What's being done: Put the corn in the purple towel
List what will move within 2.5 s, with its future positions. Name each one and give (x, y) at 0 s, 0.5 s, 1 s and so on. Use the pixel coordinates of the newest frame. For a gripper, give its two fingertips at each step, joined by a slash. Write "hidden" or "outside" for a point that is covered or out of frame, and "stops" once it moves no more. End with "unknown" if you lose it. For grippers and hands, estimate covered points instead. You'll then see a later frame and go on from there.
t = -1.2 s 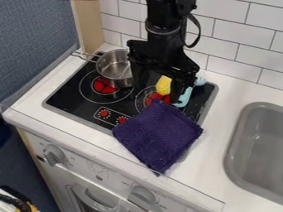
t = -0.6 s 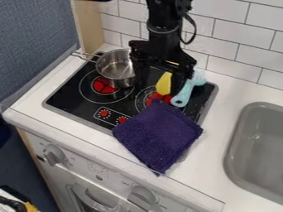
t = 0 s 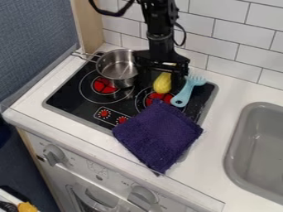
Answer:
yellow toy corn: (165, 81) (161, 75) (157, 78) (148, 108) (142, 128) (148, 134)
black robot gripper: (144, 88)/(176, 92) (147, 86)/(171, 89) (145, 91)/(169, 95) (134, 119)/(160, 126) (127, 136)/(154, 145) (132, 142)/(160, 150)

